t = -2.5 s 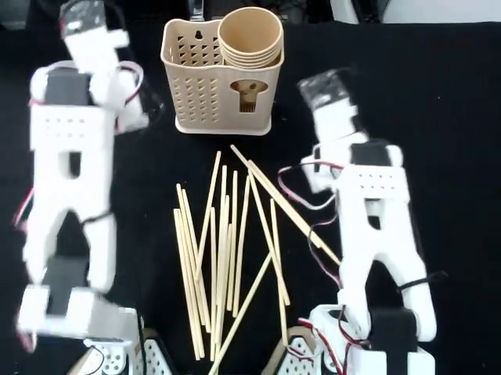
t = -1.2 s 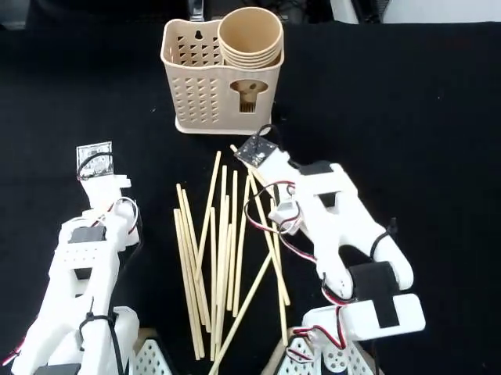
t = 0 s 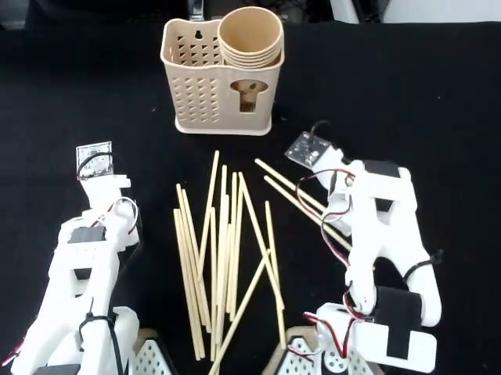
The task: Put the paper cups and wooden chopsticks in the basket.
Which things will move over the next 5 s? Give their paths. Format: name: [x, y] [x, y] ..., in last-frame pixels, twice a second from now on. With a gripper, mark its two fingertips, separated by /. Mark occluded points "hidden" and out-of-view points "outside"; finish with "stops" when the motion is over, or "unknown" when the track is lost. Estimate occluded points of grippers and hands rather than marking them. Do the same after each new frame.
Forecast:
wooden chopstick: [306, 201] [310, 207] [311, 209] [311, 207] [315, 206] [317, 191] [310, 219] [309, 218] [310, 218] [309, 217] [310, 206]
wooden chopstick: [319, 223] [319, 223] [317, 219] [317, 217] [321, 217] [323, 218] [323, 218] [323, 216] [323, 217] [321, 218] [322, 210]
right gripper: [335, 224]/[344, 216] [327, 224]/[341, 211] [310, 218]/[326, 204] [306, 212]/[316, 203] [311, 209]/[319, 202] [318, 195]/[329, 185] [311, 220]/[332, 200] [308, 222]/[328, 202] [309, 224]/[327, 207] [310, 222]/[320, 212] [311, 210]/[318, 203]

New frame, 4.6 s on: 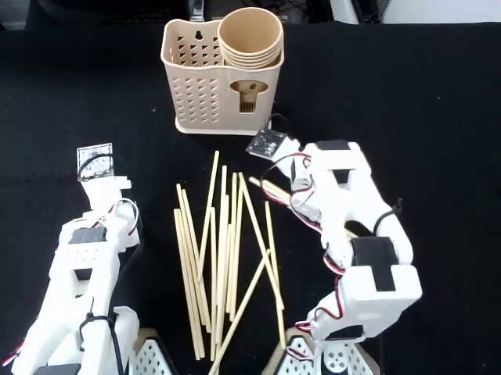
wooden chopstick: [309, 216] [310, 203] [311, 190] [255, 137] [203, 72] [195, 61] [187, 51] [178, 47] [183, 55] [189, 61] [190, 63]
wooden chopstick: [321, 219] [322, 208] [323, 198] [265, 147] [208, 83] [200, 71] [191, 60] [183, 56] [180, 63] [179, 68] [178, 71]
right gripper: [311, 221]/[318, 213] [311, 208]/[318, 200] [311, 195]/[319, 187] [245, 134]/[255, 126] [186, 58]/[200, 52] [171, 32]/[184, 29] [156, 5]/[168, 5] [153, 15]/[164, 12] [153, 24]/[178, 14] [159, 32]/[198, 14] [218, 96]/[253, 79]

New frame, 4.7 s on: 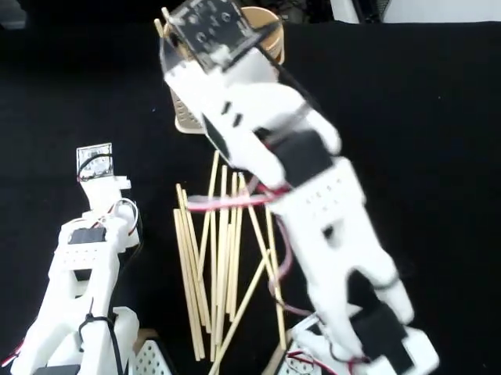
wooden chopstick: [187, 284] [187, 284] [187, 284] [187, 284] [187, 284] [187, 284] [178, 286] [179, 286] [174, 287] [167, 281] [104, 265]
wooden chopstick: [191, 284] [191, 284] [191, 284] [192, 284] [192, 284] [193, 284] [183, 284] [183, 284] [180, 282] [169, 278] [129, 263]
left gripper: [117, 232]/[125, 230] [117, 232]/[127, 230] [130, 216]/[159, 217] [148, 233]/[179, 229] [155, 235]/[186, 232] [159, 233]/[189, 232] [138, 239]/[174, 232] [146, 240]/[181, 233] [158, 239]/[180, 237] [161, 231]/[172, 231] [131, 213]/[141, 213]
right gripper: [164, 37]/[205, 17] [254, 135]/[284, 120] [289, 223]/[317, 211] [300, 225]/[331, 216] stops

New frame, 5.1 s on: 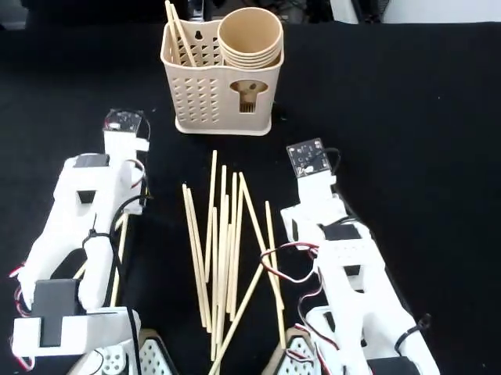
wooden chopstick: [88, 262] [91, 259] [97, 250] [97, 250] [96, 251] [94, 252] [92, 253] [84, 238] [88, 159] [99, 69] [123, 32]
wooden chopstick: [120, 260] [107, 258] [117, 250] [117, 250] [114, 250] [107, 251] [100, 252] [87, 237] [90, 157] [98, 64] [122, 28]
left gripper: [123, 209]/[134, 209] [121, 213]/[135, 213] [107, 217]/[125, 220] [105, 219]/[132, 226] [105, 221]/[133, 229] [106, 222]/[127, 228] [108, 223]/[121, 228] [103, 205]/[112, 208] [83, 134]/[93, 133] [83, 51]/[94, 45] [109, 19]/[121, 17]

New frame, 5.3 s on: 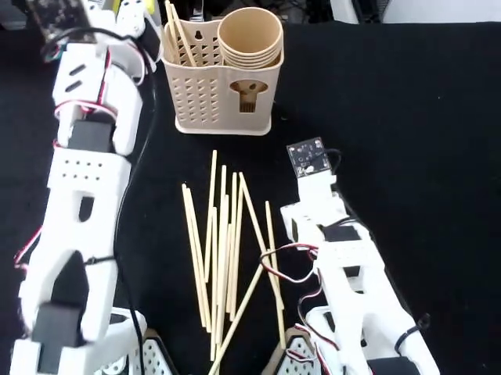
wooden chopstick: [137, 9] [152, 16] [164, 25] [173, 38] [179, 51] [186, 64] [190, 72] stops
wooden chopstick: [136, 6] [151, 13] [165, 22] [177, 35] [190, 46] [204, 56] [212, 63] stops
wooden chopstick: [194, 255] [194, 255] [194, 255] [194, 255] [194, 255] [194, 255] [192, 255] [186, 255] [180, 255] [175, 253] [171, 250]
wooden chopstick: [199, 261] [199, 261] [199, 261] [199, 261] [199, 261] [199, 261] [196, 261] [190, 261] [183, 260] [178, 257] [175, 254]
left gripper: [125, 0]/[137, 0] [141, 1]/[152, 0] [149, 2]/[163, 0] [147, 17]/[171, 14] [152, 85]/[179, 81] [156, 152]/[188, 149] [161, 195]/[192, 192] [168, 201]/[191, 199] [174, 207]/[191, 206] [160, 203]/[172, 203] [139, 196]/[151, 196]

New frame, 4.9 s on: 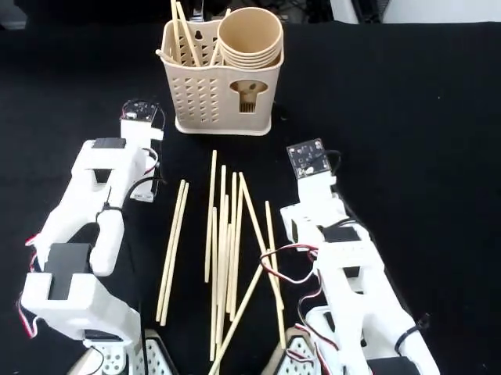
wooden chopstick: [171, 250] [171, 250] [167, 251] [163, 251] [152, 242] [136, 226] [116, 163] [120, 85] [140, 18] [167, 10] [176, 37]
wooden chopstick: [175, 254] [175, 254] [170, 254] [166, 255] [154, 245] [139, 229] [119, 166] [122, 88] [142, 21] [170, 13] [179, 40]
left gripper: [139, 194]/[149, 194] [142, 207]/[160, 205] [151, 212]/[168, 212] [161, 217]/[176, 218] [154, 210]/[166, 210] [134, 194]/[145, 194] [110, 138]/[121, 136] [108, 70]/[120, 68] [122, 12]/[135, 11] [153, 0]/[165, 0] [167, 20]/[178, 16]

